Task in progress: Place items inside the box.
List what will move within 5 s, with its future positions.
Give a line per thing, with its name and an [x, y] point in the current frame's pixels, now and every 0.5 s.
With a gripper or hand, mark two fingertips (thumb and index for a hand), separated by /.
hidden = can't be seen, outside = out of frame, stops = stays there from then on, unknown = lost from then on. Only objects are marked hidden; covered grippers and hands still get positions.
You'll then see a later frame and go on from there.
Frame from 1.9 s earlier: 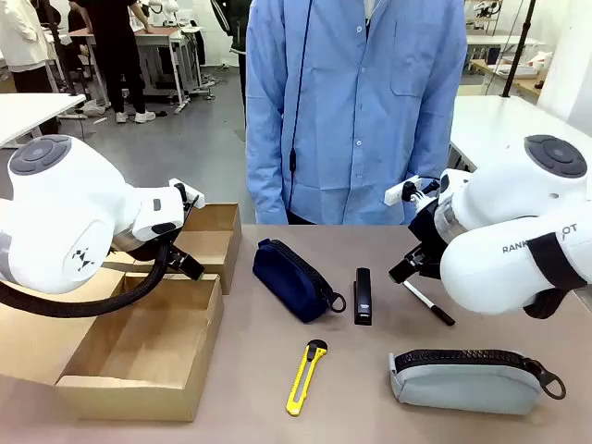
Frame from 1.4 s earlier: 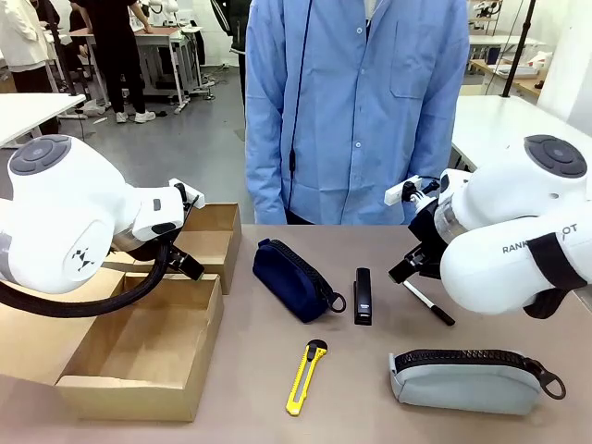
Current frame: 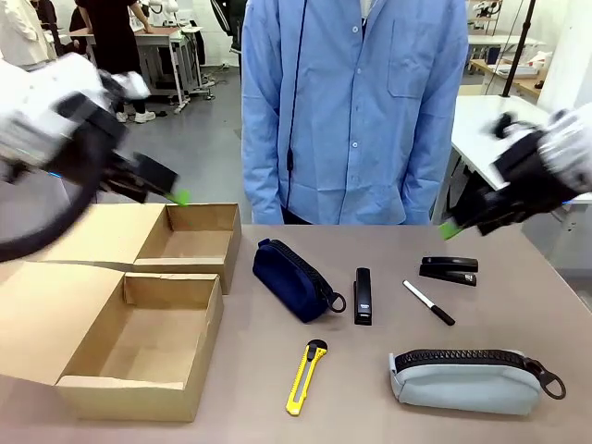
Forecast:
yellow utility knife: [306, 376] [306, 376] [306, 376] [306, 376] [306, 376] [308, 338] [311, 290] [294, 260] [246, 255] [198, 250] [179, 248]
hand on the left: outside outside outside outside outside outside outside [265, 221]/[258, 228] [232, 231]/[220, 240] [199, 242]/[182, 251] outside
hand on the right: outside outside outside outside [377, 205]/[375, 218] [359, 220]/[358, 234] [335, 237]/[337, 253] [331, 245]/[334, 261] [355, 238]/[359, 251] [379, 230]/[383, 242] [382, 228]/[387, 238]
robot's left gripper: [187, 199]/[150, 195] outside/[5, 204] outside outside stops
robot's right gripper: [478, 233]/[441, 234] outside outside outside outside outside outside [582, 254]/[582, 254] [493, 299]/[496, 325] [474, 321]/[484, 355] [461, 345]/[471, 378]

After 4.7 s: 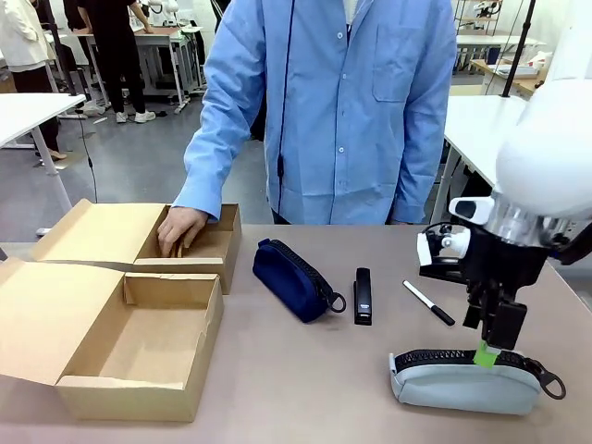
gray zippered pencil case: [468, 382] [468, 382] [468, 382] [471, 388] [477, 397] [497, 407] [451, 370] [410, 344] [350, 351] [174, 317] [128, 291]
black stapler: [449, 270] hidden hidden hidden hidden [449, 270] hidden hidden [443, 264] [420, 241] hidden
hand on the right: [388, 228]/[393, 238] [378, 228]/[383, 238] [367, 228]/[372, 238] [366, 228]/[370, 238] [369, 228]/[374, 239] [382, 228]/[387, 239] [383, 215]/[384, 224] [383, 204]/[381, 213] outside [407, 235]/[421, 252] outside
robot's right gripper: [470, 330]/[480, 363] [456, 358]/[467, 392] [451, 374]/[461, 400] [459, 390]/[463, 399] [460, 392]/[462, 397] [478, 402]/[479, 405] [424, 338]/[422, 337] [397, 327]/[395, 325] [338, 344]/[335, 342] [169, 278]/[164, 274] [145, 262]/[141, 258]

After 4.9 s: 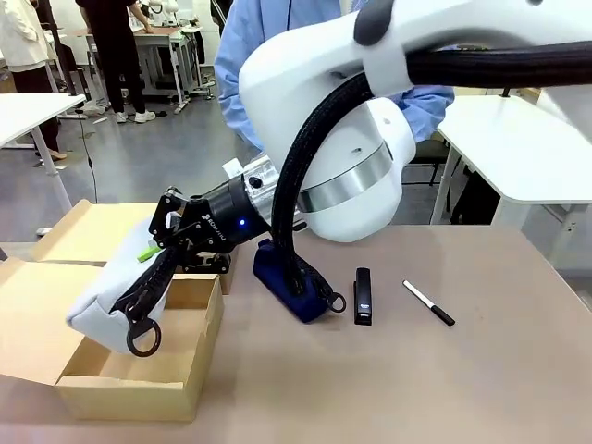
gray zippered pencil case: [129, 289] [125, 299] [122, 310] [119, 320] [117, 328] [116, 336] [120, 337] [125, 337] [127, 335] [129, 332] [130, 330]
cardboard box with hinged lid: [113, 339] [112, 339] [112, 339] [110, 340] [105, 341] [101, 343] [102, 342] stops
hand on the right: outside outside outside [377, 227]/[382, 236] outside outside outside outside outside outside [376, 213]/[375, 220]
robot's right gripper: [145, 263]/[141, 259] [155, 272]/[152, 268] [147, 289]/[143, 286] [137, 297]/[134, 295] [136, 318]/[132, 315] [128, 324]/[124, 322] [142, 323]/[138, 321] [151, 331]/[130, 320] [154, 333]/[120, 316] [158, 327]/[113, 300] [172, 318]/[123, 290]

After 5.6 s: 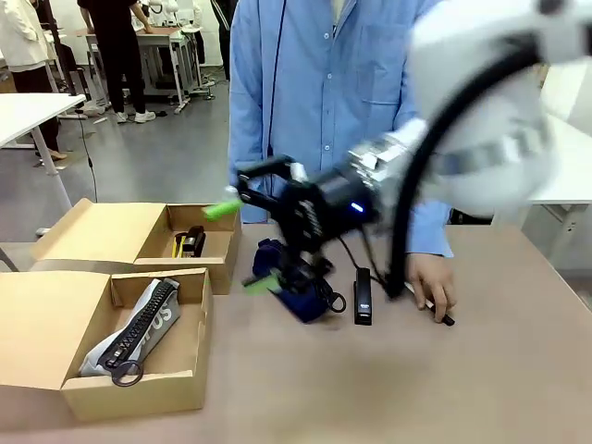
white marker with black cap: [429, 302] hidden [276, 189] [176, 232] [170, 247] stops
hand on the left: outside [302, 188]/[294, 203] [283, 183]/[276, 195] [186, 220]/[176, 228] [198, 219]/[184, 233] [246, 219]/[234, 229] outside outside outside outside outside
hand on the right: [421, 307]/[438, 321] outside [339, 178]/[347, 189] [371, 222]/[377, 229] [379, 228]/[385, 236] [372, 228]/[377, 237] [368, 228]/[374, 238] [365, 228]/[371, 238] [364, 228]/[369, 238] [358, 220]/[363, 225] [281, 260]/[297, 274]
robot's right gripper: [246, 296]/[213, 229] [245, 299]/[212, 230] [261, 311]/[227, 244] [455, 215]/[465, 141] [574, 275]/outside [565, 289]/outside [568, 285]/outside [568, 285]/outside [528, 278]/[544, 226] [455, 275]/[439, 231] [454, 288]/[430, 248]

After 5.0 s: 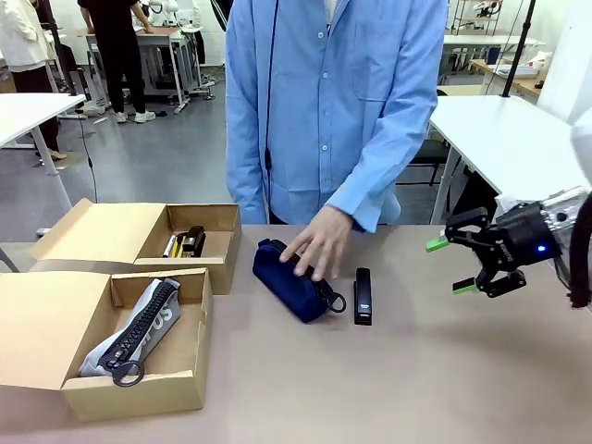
navy zippered pencil case: [294, 280] [299, 270] [289, 202] [215, 195] [210, 225] [214, 241] stops
hand on the left: outside outside [289, 170]/[275, 190] [217, 175]/[199, 180] [209, 207]/[192, 220] [225, 233]/[204, 235] [231, 204]/[210, 216] outside outside outside outside
hand on the right: [281, 260]/[297, 274] [293, 256]/[304, 279] [281, 184]/[289, 203] [321, 189]/[325, 197] [378, 223]/[384, 231] [379, 227]/[385, 235] outside outside outside outside [356, 202]/[361, 215]
robot's right gripper: [454, 288]/[430, 248] [568, 284]/[569, 232] [554, 297]/[554, 246] [540, 291]/[537, 241] [475, 267]/[460, 221] [404, 309]/[367, 275] [391, 323]/[348, 301] [383, 306]/[340, 288] [380, 306]/[339, 292] [374, 306]/[343, 297] [366, 308]/[356, 305]

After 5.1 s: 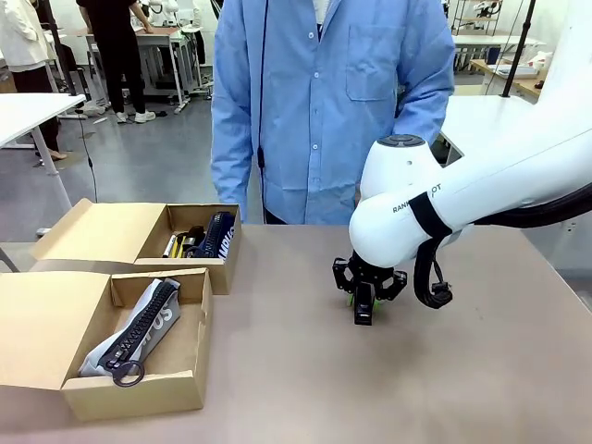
black stapler: [363, 296] [363, 299] [374, 309] [368, 313] [362, 307] [362, 307] [362, 307] [309, 307] [194, 329] [172, 329] [173, 327]
cardboard box with hinged lid: [150, 243] [150, 243] [157, 240] [188, 242] [188, 245] stops
hand on the left: outside [145, 187]/[141, 202] [151, 178]/[147, 194] [224, 183]/[201, 196] [237, 201]/[223, 200] [252, 210]/[240, 211] [266, 220]/[257, 223] outside outside outside outside
hand on the right: [356, 202]/[361, 215] [214, 222]/[204, 233] [218, 244]/[207, 259] [222, 235]/[214, 258] [226, 226]/[229, 249] [266, 214]/[271, 233] [307, 201]/[313, 217] outside outside outside outside
robot's right gripper: [372, 310]/[350, 304] [369, 310]/[354, 306] [387, 323]/[371, 321] [371, 312]/[357, 311] [370, 315]/[357, 315] [370, 315]/[357, 315] [370, 315]/[357, 315] [309, 317]/[294, 315] [175, 345]/[154, 341] [180, 339]/[160, 334] [185, 336]/[166, 328]

